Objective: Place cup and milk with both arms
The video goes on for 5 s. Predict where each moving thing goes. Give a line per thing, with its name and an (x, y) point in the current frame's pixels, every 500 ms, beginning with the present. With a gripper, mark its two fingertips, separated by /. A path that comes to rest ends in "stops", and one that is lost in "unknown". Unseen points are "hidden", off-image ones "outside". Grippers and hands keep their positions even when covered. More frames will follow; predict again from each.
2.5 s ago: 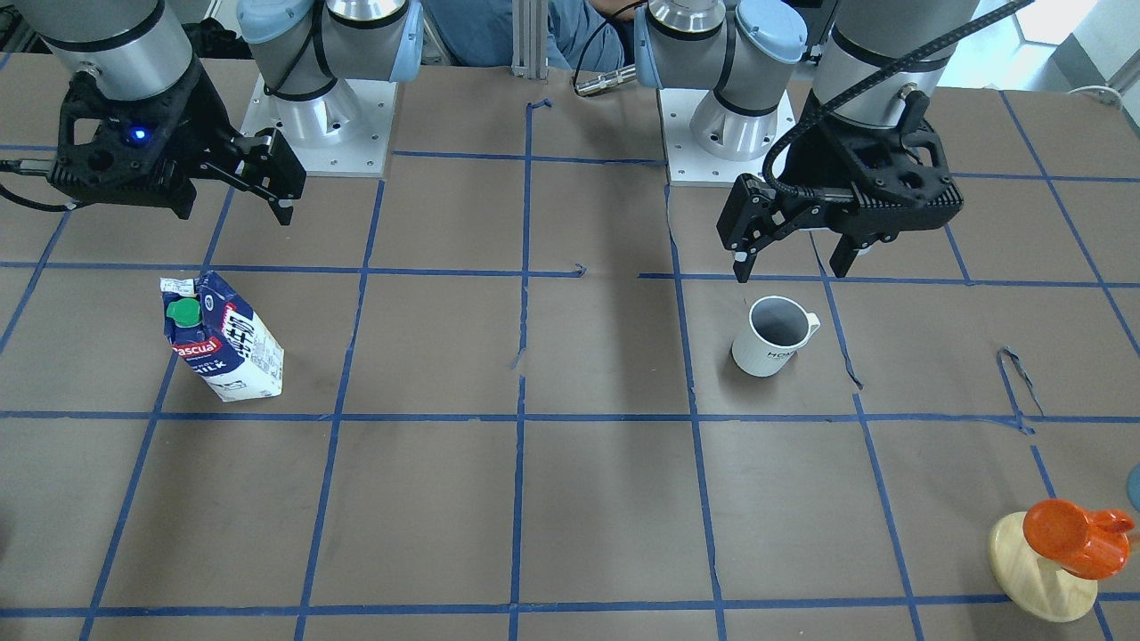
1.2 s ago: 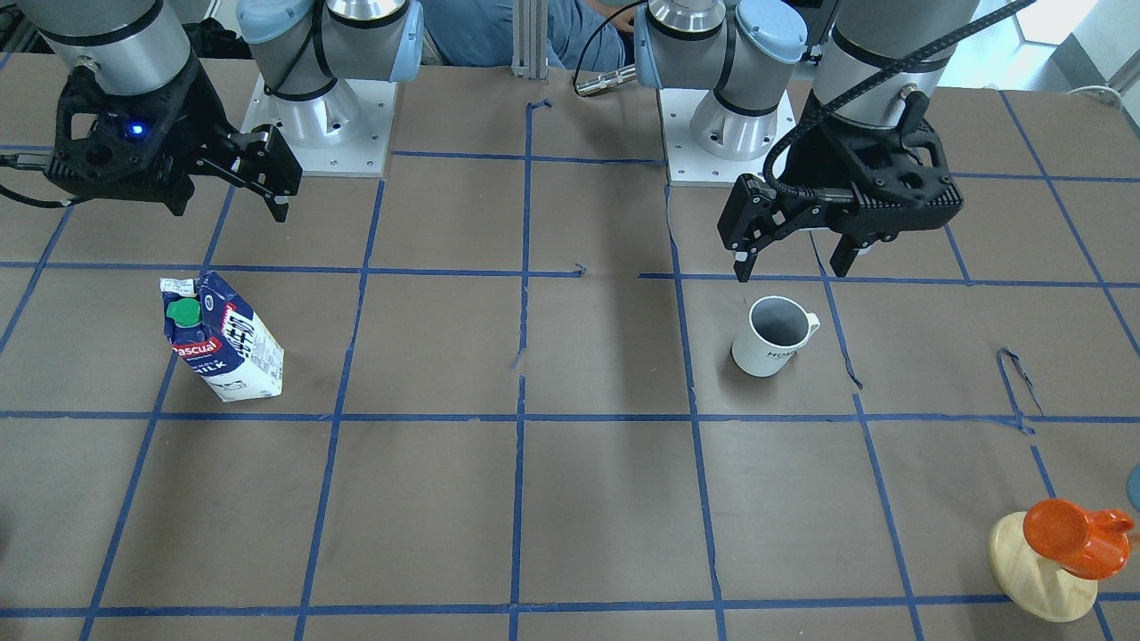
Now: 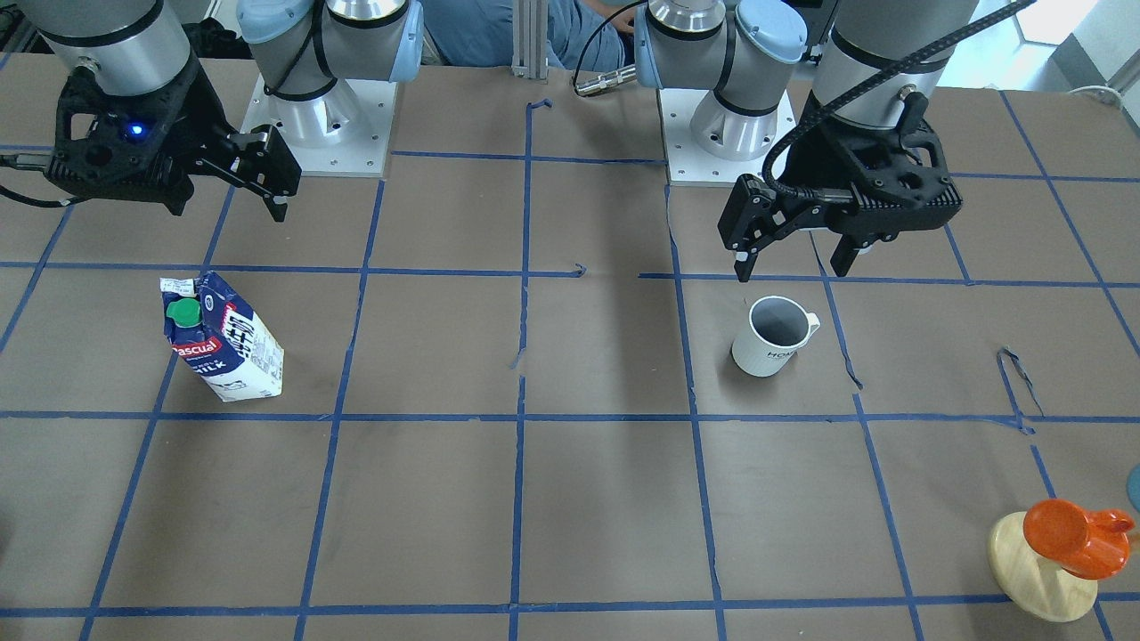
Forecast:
white mug: (773, 337) (773, 337) (773, 337) (773, 337) (773, 337) (771, 339) (767, 343) (761, 348) (715, 352) (669, 357) (619, 352)
robot's left gripper: (832, 270)/(744, 275) (830, 269)/(742, 275) (819, 268)/(734, 273) (809, 276)/(726, 281) (783, 321)/(713, 327) (777, 330)/(714, 337) (772, 333)/(715, 341) (747, 345)/(739, 347) (738, 359)/(734, 360) (670, 361)/(667, 362) (577, 353)/(574, 354)
robot's right gripper: (281, 212)/(189, 206) (281, 212)/(189, 206) (284, 224)/(195, 218) (264, 242)/(176, 239) (220, 262)/(130, 260) (223, 293)/(137, 296) (220, 301)/(138, 305) (227, 306)/(147, 310) (228, 315)/(154, 319) (223, 318)/(162, 322) (208, 322)/(175, 324)

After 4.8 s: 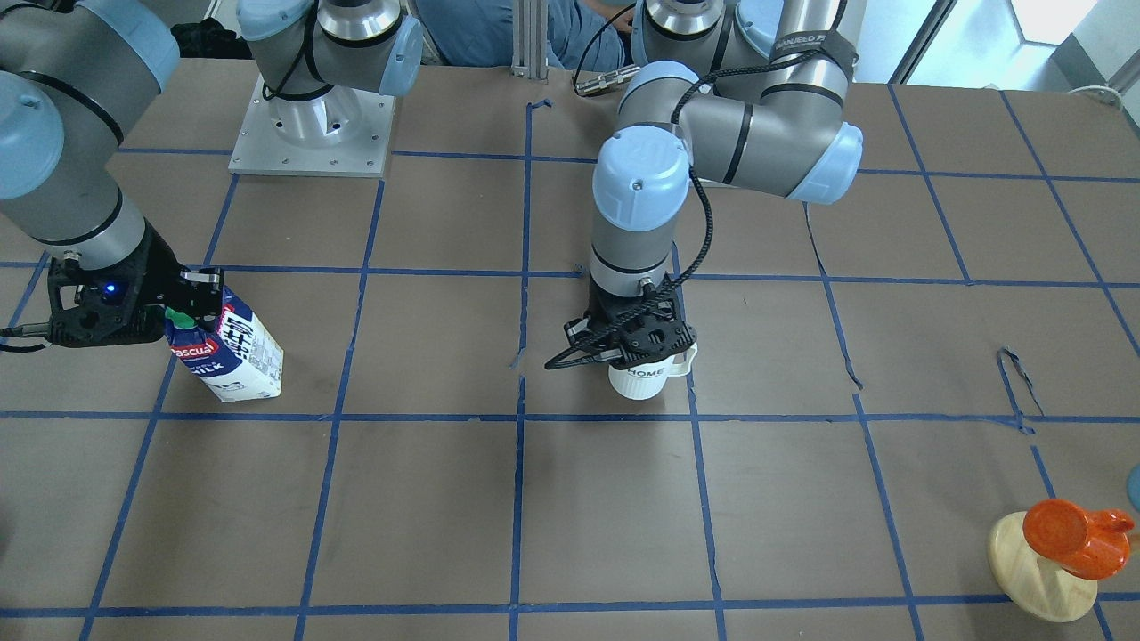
blue and white milk carton: (223, 338) (203, 343) (183, 348) (209, 346) (257, 342) (310, 336) (366, 329) (422, 322) (447, 317) stops
white mug: (645, 360) (591, 343) (537, 326) (520, 320) stops
robot's left gripper: (620, 356)/(616, 357) (532, 339)/(529, 341) (496, 323)/(492, 324) (510, 323)/(473, 334) (621, 318)/(546, 328) (744, 278)/(661, 278) (803, 265)/(722, 267) (834, 264)/(752, 270) stops
robot's right gripper: (215, 320)/(172, 323) (199, 323)/(165, 325) (168, 320)/(131, 322) (168, 317)/(131, 319) (221, 313)/(186, 313) (336, 311)/(304, 310) (410, 303)/(380, 302) (439, 293)/(409, 293) (451, 293)/(421, 293) (455, 293)/(424, 293) (468, 293)/(402, 294)

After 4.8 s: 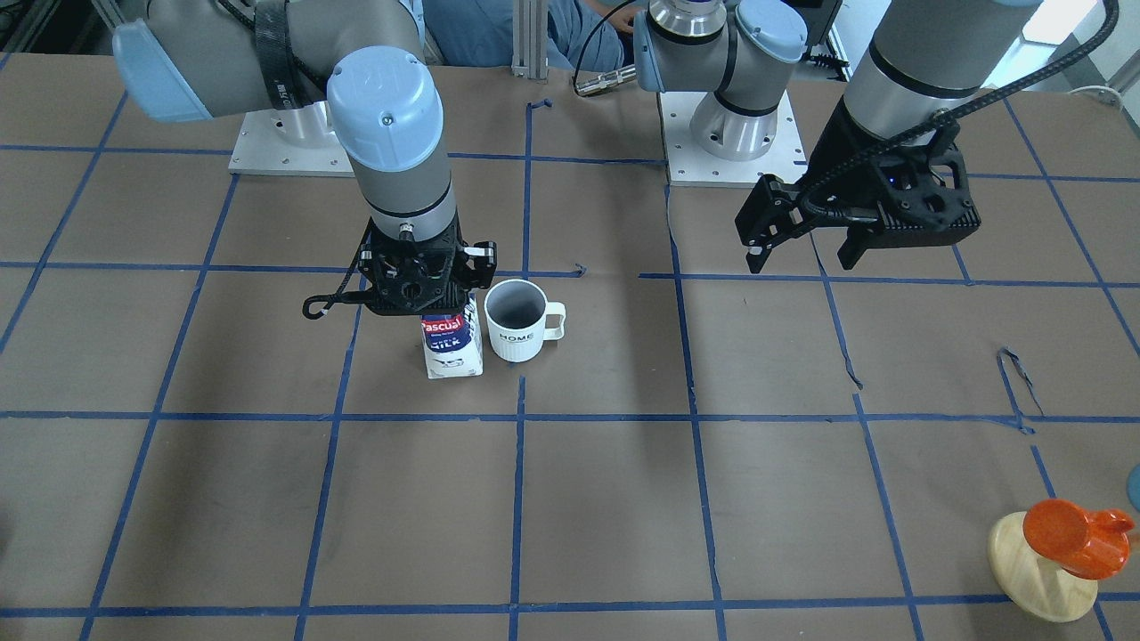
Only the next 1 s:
robot's right gripper: (461, 293)/(417, 294) (453, 298)/(377, 298) (368, 275)/(284, 267)

